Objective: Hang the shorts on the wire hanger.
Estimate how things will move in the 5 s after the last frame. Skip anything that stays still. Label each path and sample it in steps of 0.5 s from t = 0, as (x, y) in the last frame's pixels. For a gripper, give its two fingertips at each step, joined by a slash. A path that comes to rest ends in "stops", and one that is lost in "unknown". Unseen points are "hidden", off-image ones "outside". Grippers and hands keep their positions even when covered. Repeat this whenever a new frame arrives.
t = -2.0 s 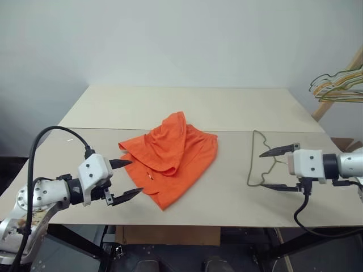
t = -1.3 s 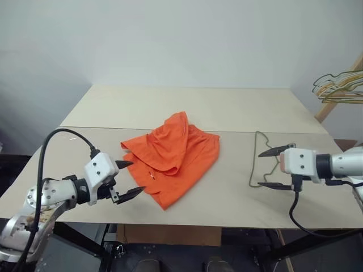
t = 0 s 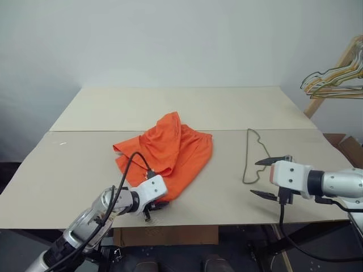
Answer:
orange shorts: (164, 157) (160, 158) (155, 161) (153, 162) (152, 162) (160, 166) (164, 130) (155, 110) (159, 160) (163, 170) (165, 173)
green wire hanger: (259, 157) (258, 157) (259, 157) (259, 157) (260, 157) (261, 158) (263, 159) (250, 153) (251, 154) (251, 154) (254, 155)
left gripper: (162, 189)/(170, 202) (150, 196)/(152, 198) (127, 197)/(128, 200) (123, 196)/(123, 199) (118, 194)/(118, 198) (116, 192)/(116, 195) (127, 110)/(128, 114) (109, 110)/(110, 114) (117, 204)/(117, 208) (122, 219)/(123, 228) (122, 189)/(124, 223)
right gripper: (254, 164)/(250, 190) (240, 158)/(236, 183) (217, 151)/(216, 171) (210, 156)/(210, 168) (204, 161)/(204, 166) (214, 176)/(214, 179) (213, 113)/(213, 117) (219, 109)/(218, 112) (211, 163)/(212, 166) (221, 178)/(222, 184) (237, 146)/(234, 169)

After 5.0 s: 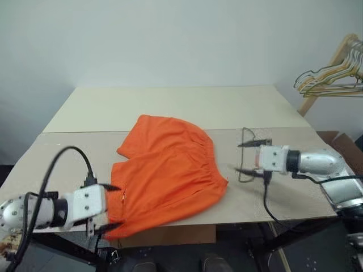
orange shorts: (165, 173) (163, 175) (155, 178) (155, 178) (156, 178) (156, 178) (157, 178) (157, 178) stops
green wire hanger: (254, 155) (252, 154) (243, 151) (242, 150) (228, 131) (196, 102) (177, 87) (171, 88) (143, 84) (134, 78) (141, 83)
left gripper: (122, 189)/(124, 223) (157, 155)/(166, 185) (158, 163)/(165, 193) (158, 158)/(167, 187) (160, 133)/(172, 153) (164, 103)/(177, 109) (169, 84)/(175, 83) (164, 86)/(167, 87) (135, 84)/(136, 86) (117, 82)/(120, 84) (127, 86)/(129, 88)
right gripper: (237, 146)/(234, 169) (233, 148)/(239, 158) (226, 158)/(233, 165) (230, 158)/(234, 162) (224, 148)/(225, 150) (202, 133)/(201, 135) (188, 124)/(187, 126) (192, 127)/(189, 132) (206, 136)/(201, 151) (199, 145)/(203, 164) (181, 150)/(185, 163)

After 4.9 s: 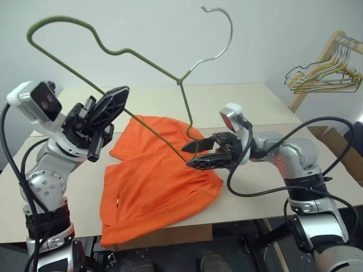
green wire hanger: (141, 83) (142, 84) (160, 100) (205, 138) (250, 176) (252, 175) (239, 176) (227, 167) (216, 160) (212, 158) (210, 146)
left gripper: (126, 86)/(129, 88) (127, 85)/(130, 87) (132, 99)/(135, 105) (147, 136)/(151, 152) (161, 172)/(166, 198) (163, 176)/(168, 203) (162, 176)/(166, 203) (162, 178)/(167, 205) stops
right gripper: (181, 149)/(185, 164) (181, 153)/(182, 159) (195, 165)/(195, 167) (232, 185)/(231, 187) (268, 206)/(268, 208) (271, 202)/(270, 205) (262, 205)/(261, 207) (248, 194)/(248, 196) (236, 184)/(235, 187) (229, 181)/(228, 183) (224, 169)/(224, 172)

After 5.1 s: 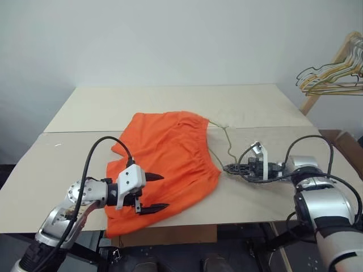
orange shorts: (163, 169) (157, 166) (152, 171) (148, 178) (146, 182) (145, 182) (143, 179) (141, 177) (143, 177) (152, 176) (162, 176)
green wire hanger: (209, 143) (197, 129) (189, 135) (180, 145) (175, 151) (173, 147) (166, 134) (162, 128) (161, 128) (161, 131) (160, 139)
left gripper: (164, 178)/(170, 205) (164, 150)/(172, 178) (156, 126)/(164, 148) (150, 134)/(154, 148) (147, 143)/(149, 148) (145, 138)/(148, 145) (136, 127)/(139, 134) (130, 122)/(135, 130) (129, 123)/(133, 130) (127, 126)/(132, 134) (126, 133)/(130, 139)
right gripper: (223, 167)/(223, 169) (217, 159)/(217, 161) (214, 160)/(213, 162) (210, 162)/(209, 164) (209, 163)/(208, 165) (207, 156)/(206, 166) (223, 154)/(216, 166) (220, 158)/(211, 168) (209, 160)/(205, 165) (210, 155)/(209, 157) (219, 148)/(219, 151)

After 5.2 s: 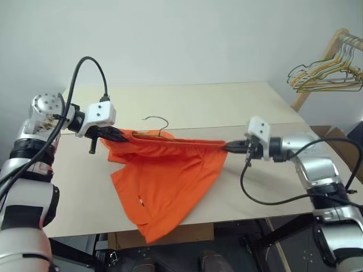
orange shorts: (166, 176) (171, 172) (173, 172) (177, 175) (179, 178) (182, 178) (204, 169) (237, 160) (271, 151) (314, 141) (329, 153)
green wire hanger: (159, 141) (166, 139) (171, 137) (174, 139) (177, 141) (182, 137) (210, 121) (265, 115) (320, 117) (357, 107) hidden
left gripper: (126, 135)/(129, 141) (133, 132)/(137, 138) (138, 130)/(142, 137) (142, 131)/(145, 138) (145, 133)/(148, 140) (146, 128)/(147, 140) (141, 109)/(144, 131) (146, 99)/(153, 126) (157, 100)/(168, 126) (160, 95)/(173, 120) (161, 98)/(175, 123)
right gripper: (222, 146)/(222, 148) (216, 128)/(215, 133) (210, 132)/(209, 140) (211, 139)/(209, 150) (211, 142)/(207, 151) (214, 141)/(209, 148) (237, 133)/(233, 138) (278, 132)/(276, 136) (319, 129)/(317, 132) (350, 102)/(349, 105) outside

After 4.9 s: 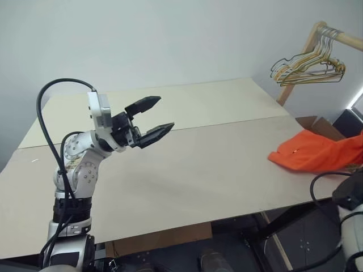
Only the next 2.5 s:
orange shorts: (330, 153) (328, 153) (328, 154) (327, 155) (328, 157) (339, 164)
left gripper: (161, 97)/(175, 123) (166, 100)/(178, 127) (169, 101)/(180, 130) (169, 102)/(179, 131) (166, 108)/(177, 137) (150, 135)/(164, 157)
right gripper: outside outside outside outside (341, 63)/(321, 76) (244, 110)/(229, 130)

